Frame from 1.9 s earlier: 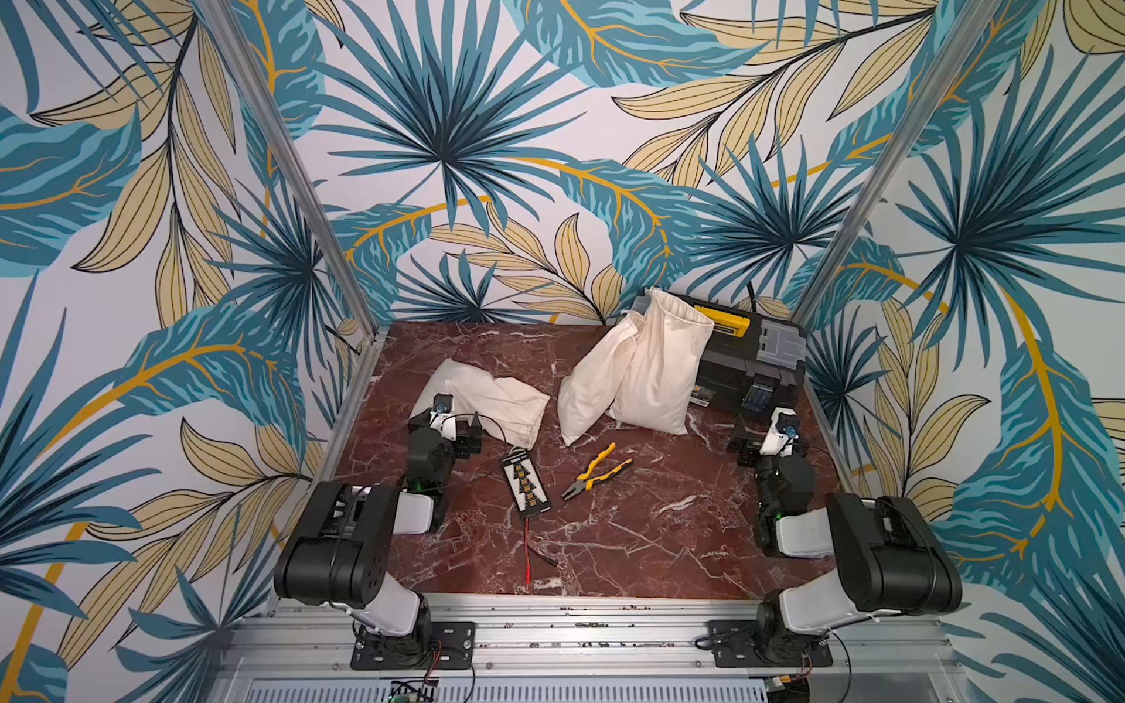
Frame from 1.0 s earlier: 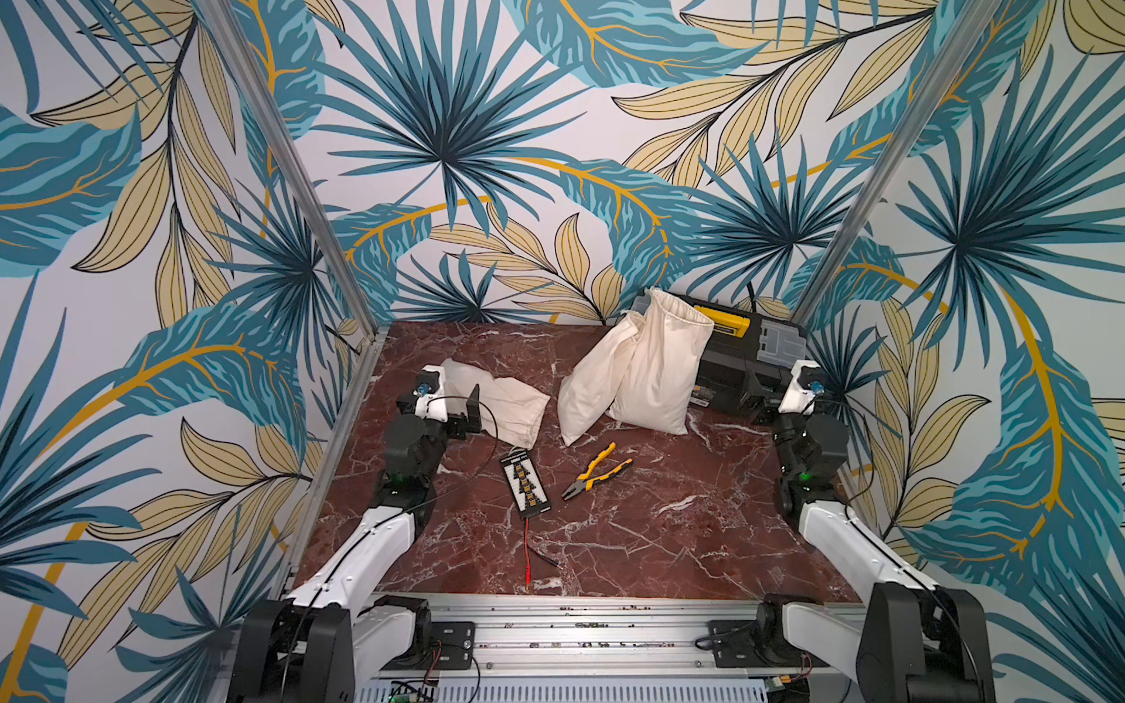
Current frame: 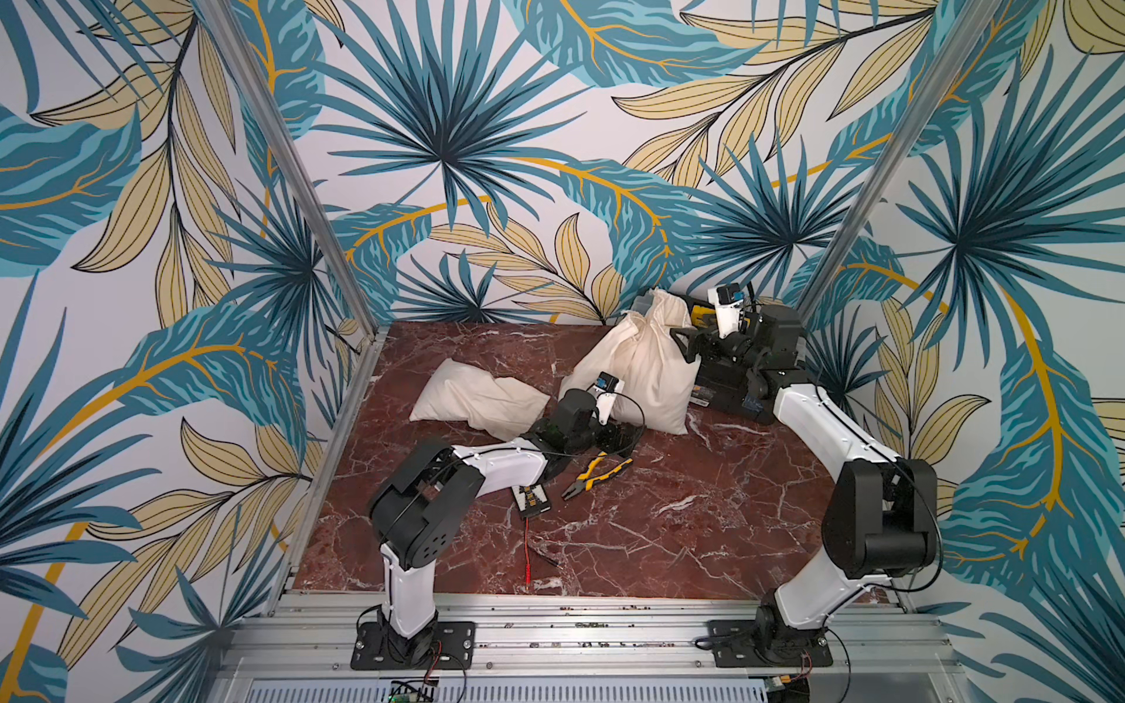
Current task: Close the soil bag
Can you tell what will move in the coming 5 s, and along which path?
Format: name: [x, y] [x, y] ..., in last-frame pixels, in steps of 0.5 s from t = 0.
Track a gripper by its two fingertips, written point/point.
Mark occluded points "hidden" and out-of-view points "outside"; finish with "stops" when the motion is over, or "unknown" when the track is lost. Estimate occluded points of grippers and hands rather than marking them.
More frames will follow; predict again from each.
cream cloth drawstring bag: [657, 367] [675, 392] [684, 418] [672, 435] [655, 445] [648, 453] [641, 456] [637, 457] [636, 456] [626, 457] [608, 431]
robot's left gripper: [611, 411]/[644, 428] [585, 389]/[620, 398] [613, 393]/[642, 419] [599, 372]/[629, 407] [616, 396]/[639, 414] [629, 381]/[647, 393] [614, 396]/[627, 403] [611, 400]/[611, 400] [561, 426]/[591, 441] [593, 428]/[621, 430] [602, 382]/[602, 382]
robot's right gripper: [672, 330]/[702, 317] [695, 342]/[695, 342] [709, 404]/[710, 404] [673, 427]/[674, 426] [649, 441]/[650, 440] [648, 444]/[649, 443] [645, 447]/[646, 446] [643, 449]/[644, 448] [646, 442]/[647, 441] [611, 458]/[611, 457] [604, 452]/[613, 438]

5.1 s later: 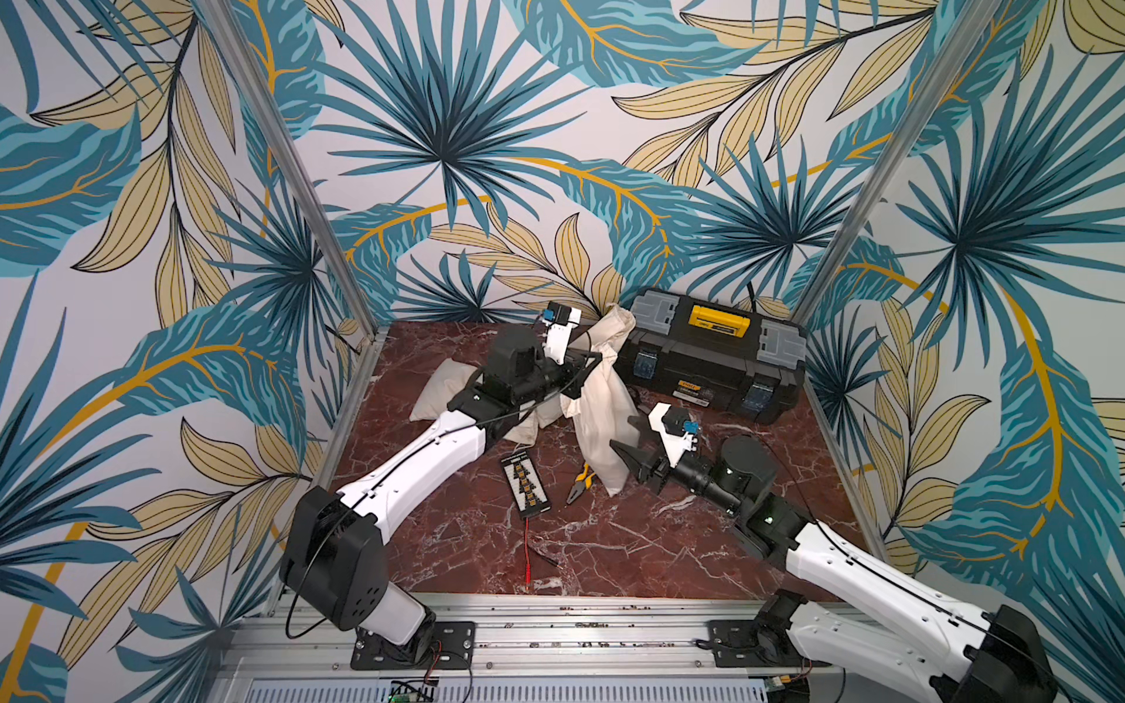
cream cloth drawstring bag: [603, 422] [594, 417] [608, 453] [610, 452] [609, 451] [621, 443] [621, 443] [622, 443] [640, 445] [629, 430] [602, 422]
yellow-handled pliers: [585, 476] [557, 462] stops
robot's left gripper: [600, 356]/[600, 356] [618, 388]/[618, 389] [631, 412]/[631, 412] [633, 414]/[633, 414] [626, 414]/[627, 415] [634, 377]/[647, 412] [661, 383]/[670, 408] [674, 392]/[674, 392] [651, 374]/[657, 382] [636, 373]/[638, 375] [582, 379]/[596, 392]
robot's right gripper: [612, 442]/[630, 420] [652, 398]/[683, 379] [650, 429]/[678, 400] [640, 431]/[661, 403] [660, 404]/[661, 403] [672, 380]/[672, 379] [670, 382]/[671, 381] [682, 384]/[683, 383] [754, 399]/[756, 398] [750, 412]/[752, 412] [701, 380]/[703, 380]

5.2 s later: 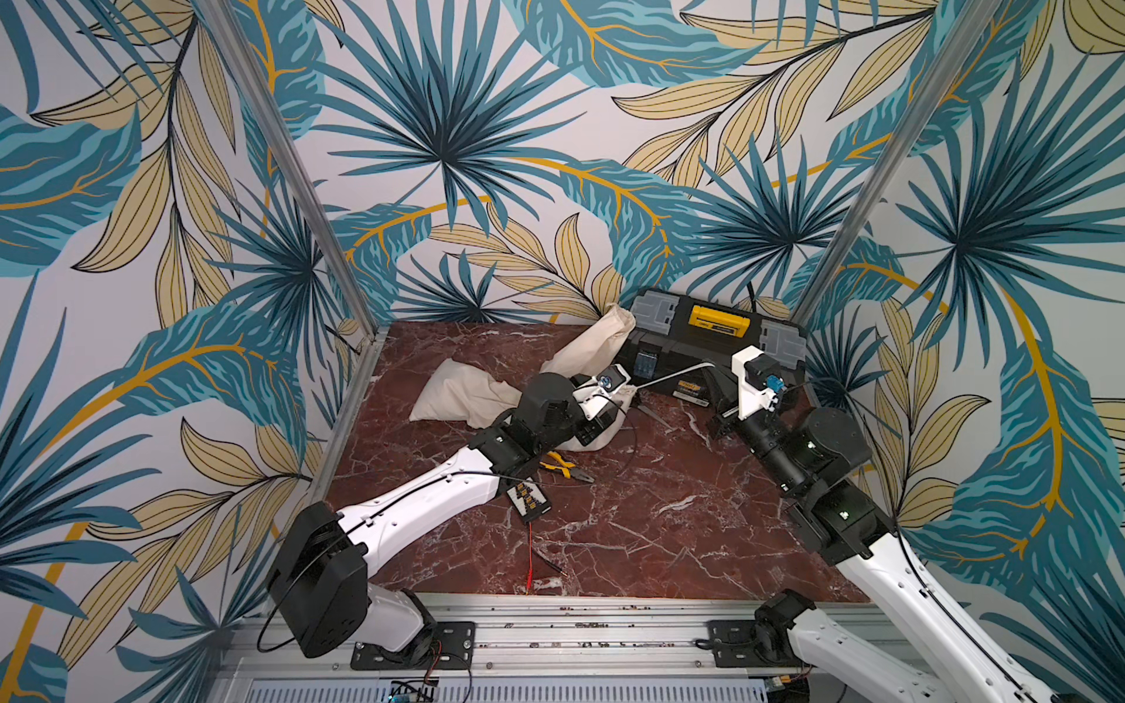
cream cloth drawstring bag: [591, 420] [603, 436] [603, 436] [604, 437] [603, 440] [593, 440] [580, 432] [573, 418] [559, 418] [548, 425] [550, 425]
robot's left gripper: [604, 382]/[621, 404] [658, 383]/[675, 415] [666, 392]/[679, 415] [672, 384]/[688, 414] [670, 393]/[671, 393] [646, 393]/[648, 396] [624, 384]/[628, 388] [590, 376]/[590, 376] [553, 387]/[554, 387] stops
robot's right gripper: [705, 362]/[706, 361] [699, 361]/[700, 360] [704, 363]/[706, 363] [705, 364]/[706, 363] [731, 386]/[733, 386] [755, 411]/[756, 410] [761, 419]/[763, 418] [771, 424]/[773, 424] [722, 416]/[723, 416] [624, 448]/[647, 430] [603, 420]/[609, 412]

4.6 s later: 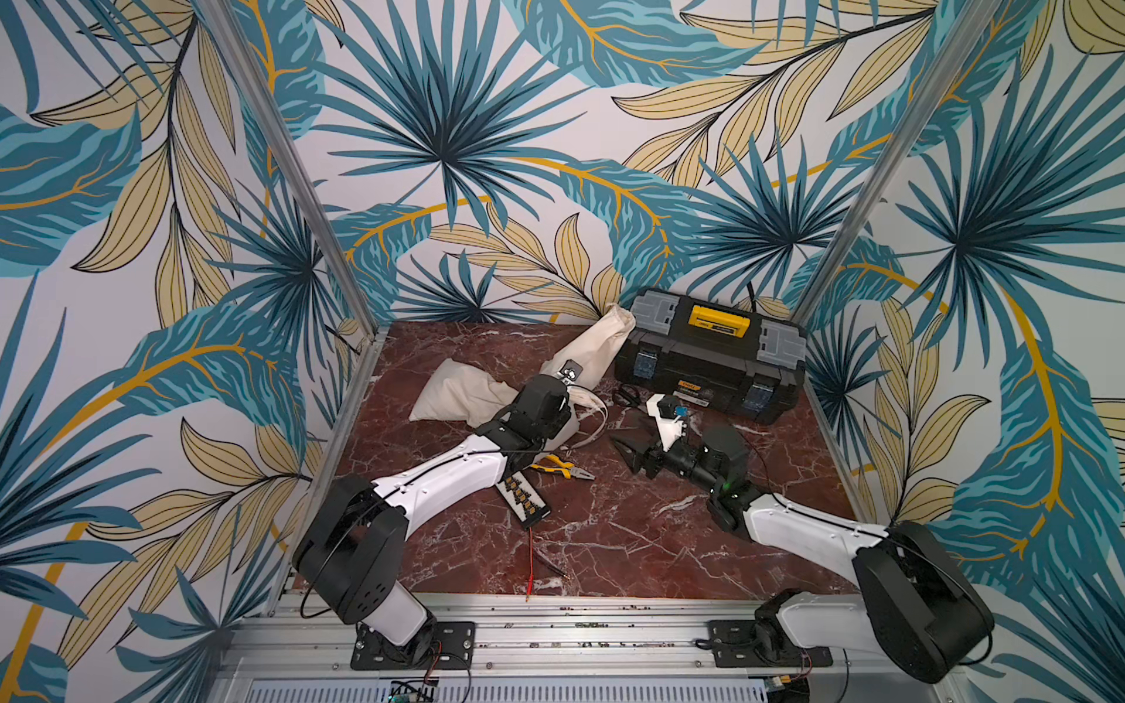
cream cloth drawstring bag: [548, 425] [550, 424] [552, 424] [553, 428] [555, 429] [564, 430] [580, 432] [595, 425] [628, 425] [740, 465] [826, 499]
robot's left gripper: [548, 392]/[548, 393] [543, 393]/[544, 393] [557, 392]/[572, 403] [594, 378]/[606, 393] [614, 379]/[617, 384] [620, 383]/[623, 386] [627, 387]/[632, 392] [594, 387]/[600, 392] [565, 394]/[581, 407] [550, 358]/[589, 379] [570, 340]/[598, 356]
robot's right gripper: [611, 436]/[632, 416] [615, 418]/[616, 418] [624, 375]/[624, 374] [613, 380]/[614, 379] [621, 380]/[621, 379] [642, 388]/[643, 388] [664, 399]/[665, 398] [677, 402]/[678, 402] [700, 386]/[701, 386] [837, 378]/[838, 378] [728, 425]/[745, 425]

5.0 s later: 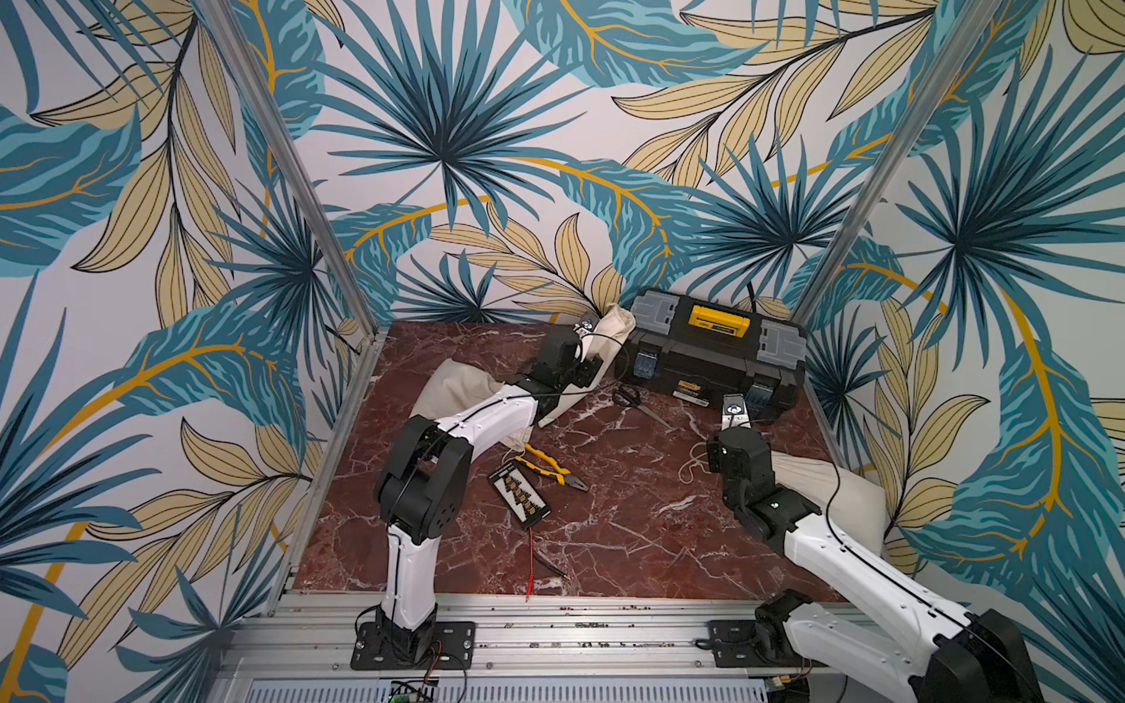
cream cloth drawstring bag: [584, 366] [591, 401] [592, 421] [589, 425] [583, 402] [580, 386] [586, 404] [592, 421] stops
robot's left gripper: [570, 340]/[598, 356] [584, 375]/[584, 375] [583, 398]/[583, 398] [584, 399]/[584, 399] [576, 381]/[576, 381] [580, 403]/[581, 403] [592, 415]/[593, 415] [590, 412]/[595, 414] [599, 405]/[599, 405] stops
robot's right gripper: [728, 425]/[745, 425] [684, 394]/[717, 387] [642, 407]/[667, 388] [622, 411]/[639, 396] [633, 360]/[634, 360] [598, 347]/[602, 343] [618, 381]/[626, 374] [631, 378]/[632, 378] [654, 365]/[667, 357] [661, 407]/[680, 394] [649, 410]/[666, 396]

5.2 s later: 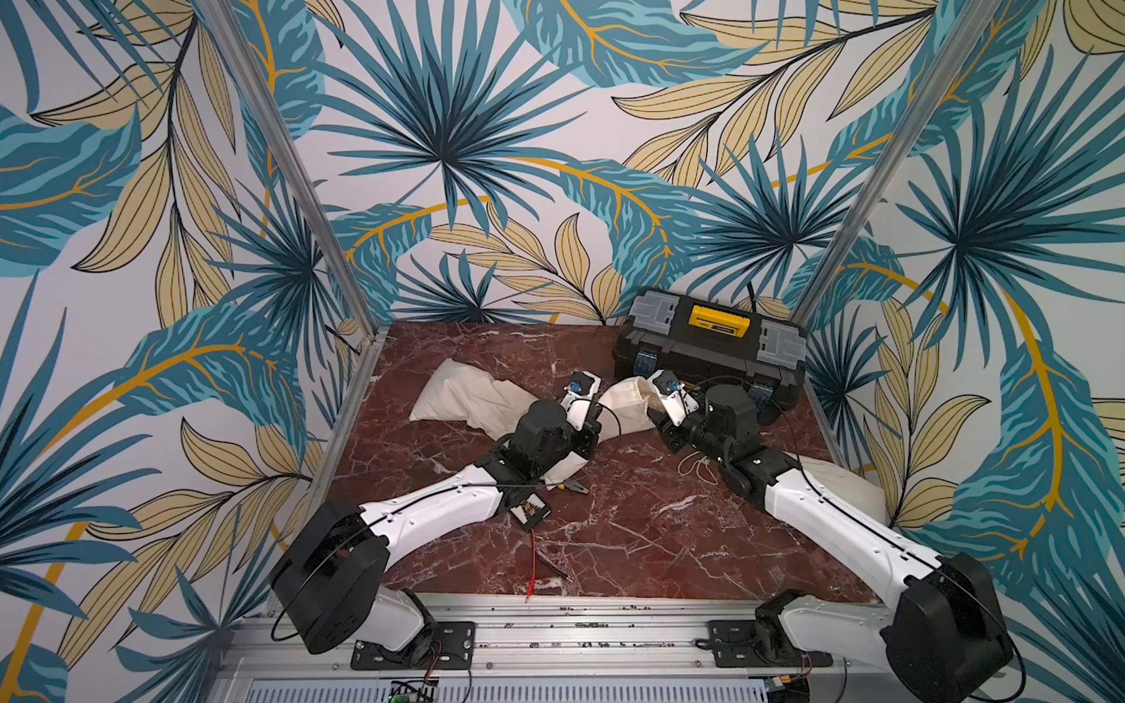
cream cloth drawstring bag: [596, 425] [596, 424] [626, 410] [639, 416] [624, 409] [599, 406] [578, 407] [577, 414] [575, 417] [579, 420] [585, 422]
robot's left gripper: [602, 409]/[602, 409] [599, 406]/[599, 407] [604, 387]/[623, 402] [637, 369]/[656, 388] [627, 377]/[633, 380] [582, 384]/[583, 384] [573, 381]/[574, 381] [580, 390]/[581, 390] stops
robot's right gripper: [646, 407]/[661, 394] [659, 386]/[660, 385] [658, 344]/[659, 343] [650, 348]/[650, 347] [656, 348]/[657, 347] [771, 344]/[772, 344] [661, 382]/[671, 376] [607, 419]/[623, 399] [591, 421]/[600, 410] [637, 400]/[638, 399] [650, 382]/[650, 382]

